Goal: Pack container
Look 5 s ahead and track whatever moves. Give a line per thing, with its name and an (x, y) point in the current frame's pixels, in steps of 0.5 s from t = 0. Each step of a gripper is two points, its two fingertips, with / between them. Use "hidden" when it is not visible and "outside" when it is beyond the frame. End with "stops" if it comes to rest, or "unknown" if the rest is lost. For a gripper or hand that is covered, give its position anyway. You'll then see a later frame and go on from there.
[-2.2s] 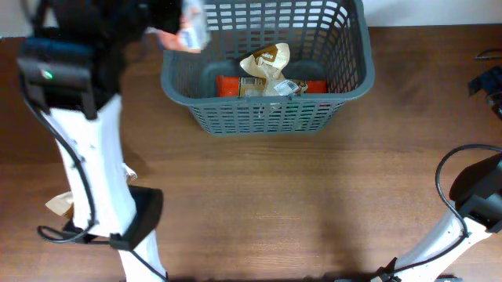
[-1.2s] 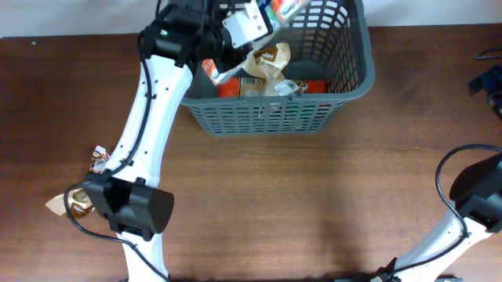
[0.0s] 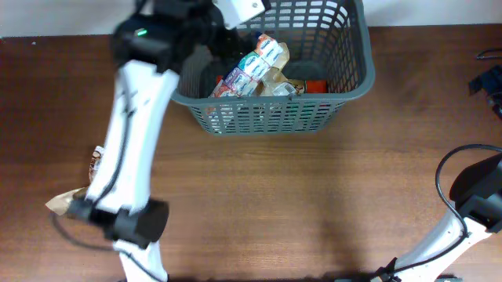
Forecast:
tan and brown snack bag: (96, 184) (96, 184) (96, 184) (96, 184) (96, 184) (96, 184) (96, 184) (96, 184) (96, 183) (98, 182) (105, 177)
robot's left gripper: outside/(256, 38) (165, 26)/(205, 77) (83, 68)/(139, 89) (61, 139)/(98, 102) (93, 174)/(94, 129) (95, 184)/(73, 150) (97, 204)/(69, 182) (87, 208)/(59, 183) (103, 196)/(81, 172) (106, 189)/(87, 163) (115, 182)/(98, 154)

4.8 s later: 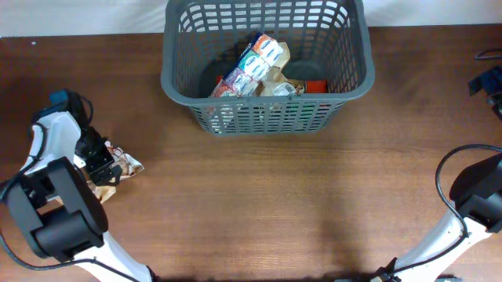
tan and brown snack bag: (102, 178) (107, 176) (110, 175) hidden hidden hidden hidden (263, 45) (294, 63) (300, 67) (300, 67)
robot's left gripper: (114, 182)/(97, 155) (118, 187)/(102, 160) (121, 189)/(110, 167) (125, 170)/(125, 169) (66, 47)/(66, 46) outside outside (255, 31)/(264, 37) (244, 24)/(276, 43) (162, 36)/(215, 66) (118, 130)/(175, 154)

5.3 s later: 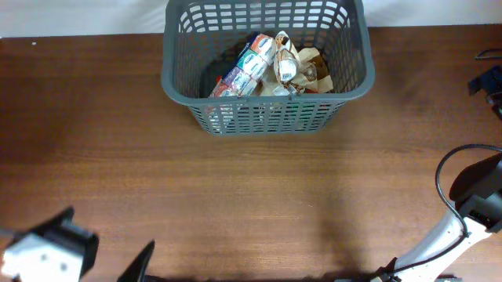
robot's left gripper: (87, 204)/(153, 231) (136, 219)/(185, 235) (150, 214)/(195, 225) (171, 150)/(211, 169) (146, 154)/(190, 168) (136, 164)/(182, 176) (135, 164)/(182, 175) (143, 169)/(186, 179) stops

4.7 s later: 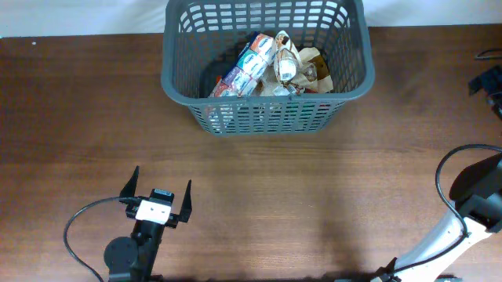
robot's right gripper: (475, 97)/outside (475, 97)/outside (482, 94)/outside outside outside outside (457, 135)/(493, 162) (422, 158)/(467, 171) (406, 157)/(454, 161) (383, 157)/(427, 158) (366, 161)/(405, 164)

